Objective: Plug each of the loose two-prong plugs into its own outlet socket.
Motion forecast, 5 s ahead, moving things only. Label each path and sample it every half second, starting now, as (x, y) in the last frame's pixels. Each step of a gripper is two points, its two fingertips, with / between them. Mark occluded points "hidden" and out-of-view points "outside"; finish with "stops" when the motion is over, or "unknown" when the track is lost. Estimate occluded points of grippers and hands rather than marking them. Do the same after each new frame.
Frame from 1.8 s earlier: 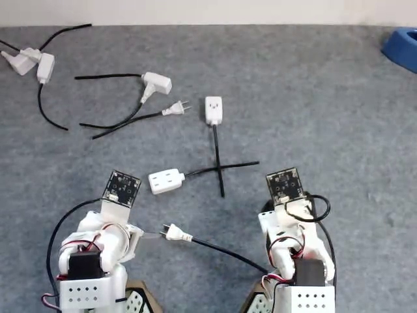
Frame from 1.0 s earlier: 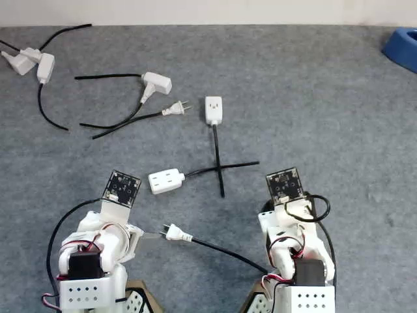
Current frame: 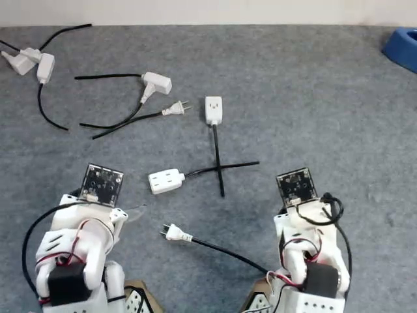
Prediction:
left gripper: (147, 205)/(144, 211) (152, 186)/(149, 193) (116, 171)/(114, 172) (85, 169)/(82, 165) (74, 174)/(71, 169) (70, 176)/(68, 171) (69, 174)/(67, 169) (68, 172)/(66, 168) (102, 162)/(100, 164) (147, 146)/(143, 156) (179, 180)/(175, 190)
right gripper: (291, 207)/(296, 207) (238, 184)/(247, 176) (186, 212)/(196, 198) (171, 240)/(180, 223) (179, 244)/(188, 227) (183, 244)/(192, 229) (185, 241)/(191, 231) (190, 233)/(195, 226) (184, 190)/(188, 185) (186, 168)/(192, 163) (177, 188)/(182, 182)

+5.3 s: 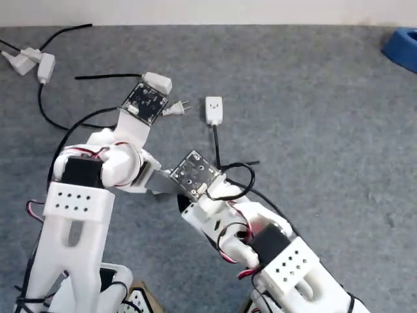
white two-prong plug: hidden hidden (176, 203) (177, 214) (177, 214) hidden hidden hidden hidden hidden hidden
left gripper: (185, 183)/(180, 194) (178, 180)/(173, 191) (167, 172)/(163, 181) (144, 164)/(141, 172) (121, 166)/(118, 177) (112, 171)/(109, 181) (112, 175)/(109, 185) (112, 175)/(109, 185) (111, 175)/(109, 185) (111, 174)/(109, 185) (117, 174)/(115, 186)
right gripper: (181, 191)/(186, 186) (180, 199)/(187, 192) (197, 223)/(207, 211) (212, 242)/(224, 226) (190, 226)/(201, 209) (179, 224)/(190, 207) (180, 222)/(189, 207) (181, 222)/(189, 209) (184, 223)/(189, 214) (184, 219)/(188, 213) (182, 209)/(186, 203)

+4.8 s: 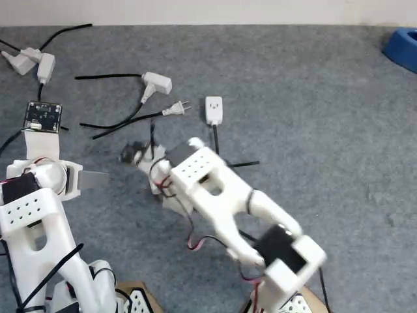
white two-prong plug: hidden (173, 197) (164, 209) (167, 216) hidden hidden hidden hidden hidden hidden hidden
left gripper: (109, 173)/(108, 185) (128, 174)/(125, 187) (174, 185)/(169, 191) (140, 163)/(137, 171) (104, 161)/(102, 162) (92, 166)/(89, 161) (89, 167)/(87, 161) (87, 168)/(84, 162) (86, 169)/(83, 162) (85, 169)/(82, 162) (83, 170)/(81, 163)
right gripper: (182, 211)/(186, 205) (182, 205)/(186, 200) (192, 209)/(197, 203) (214, 230)/(226, 218) (195, 236)/(208, 220) (174, 239)/(186, 222) (172, 234)/(183, 217) (170, 228)/(180, 213) (171, 225)/(179, 213) (178, 223)/(182, 217) (178, 222)/(182, 215)

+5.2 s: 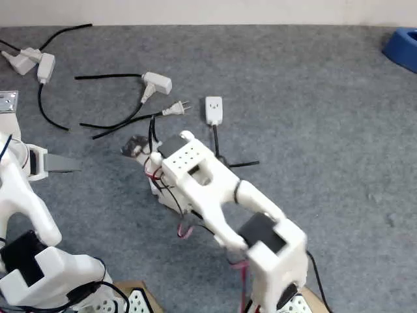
white two-prong plug: hidden hidden (180, 196) hidden hidden hidden hidden hidden (173, 203) hidden hidden
left gripper: (82, 170)/(80, 163) (102, 173)/(100, 166) (150, 179)/(147, 189) (157, 190)/(154, 198) (165, 201)/(162, 206) (168, 204)/(165, 209) (167, 203)/(164, 208) (165, 202)/(162, 209) (168, 207)/(163, 214) (158, 198)/(153, 207) (148, 190)/(145, 199)
right gripper: (177, 219)/(182, 213) (177, 201)/(182, 195) (183, 203)/(188, 198) (182, 206)/(187, 200) (180, 208)/(186, 203) (180, 210)/(185, 204) (179, 210)/(185, 204) (178, 209)/(183, 203) (178, 210)/(184, 204) (188, 228)/(194, 222) (201, 235)/(206, 229)

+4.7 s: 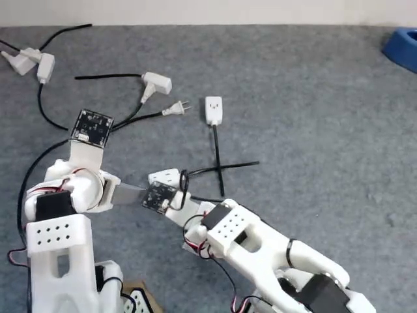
white two-prong plug: hidden hidden hidden (168, 200) (175, 201) (182, 201) hidden hidden hidden hidden hidden
left gripper: (150, 190)/(146, 201) (147, 189)/(145, 197) (147, 175)/(142, 181) (149, 167)/(143, 172) (163, 183)/(158, 189) (176, 198)/(172, 206) (149, 191)/(146, 201) (122, 188)/(120, 199) (112, 199)/(110, 209) (111, 203)/(109, 213) (112, 202)/(110, 213)
right gripper: (195, 239)/(200, 233) (205, 232)/(210, 226) (187, 219)/(192, 213) (174, 208)/(179, 202) (179, 207)/(184, 201) (184, 206)/(189, 200) (187, 193)/(192, 188) (184, 183)/(190, 178) (173, 179)/(179, 175) (174, 174)/(180, 169) (174, 174)/(180, 169)

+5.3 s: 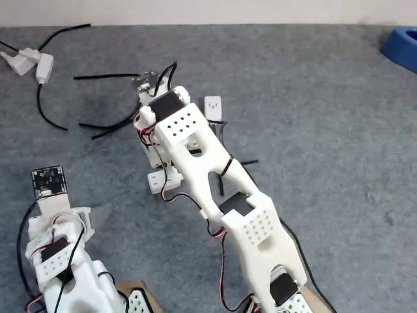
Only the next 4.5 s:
white multi-outlet socket: (166, 181) (164, 188) (163, 188) (163, 188) (163, 188) (163, 187) (162, 187) (162, 187) (162, 185) (175, 199)
left gripper: (112, 202)/(110, 213) (112, 202)/(110, 213) (112, 202)/(110, 213) (112, 202)/(110, 213) (111, 203)/(109, 213) (110, 203)/(108, 214) (108, 204)/(106, 215) (108, 204)/(106, 215) (108, 204)/(106, 215) (103, 205)/(102, 216)
right gripper: (173, 174)/(179, 170) (167, 180)/(173, 175) (167, 182)/(173, 177) (167, 182)/(173, 177) (167, 181)/(173, 177) (166, 181)/(172, 176) (164, 182)/(169, 177) (164, 182)/(169, 177) (164, 179)/(169, 174) (172, 187)/(178, 183)

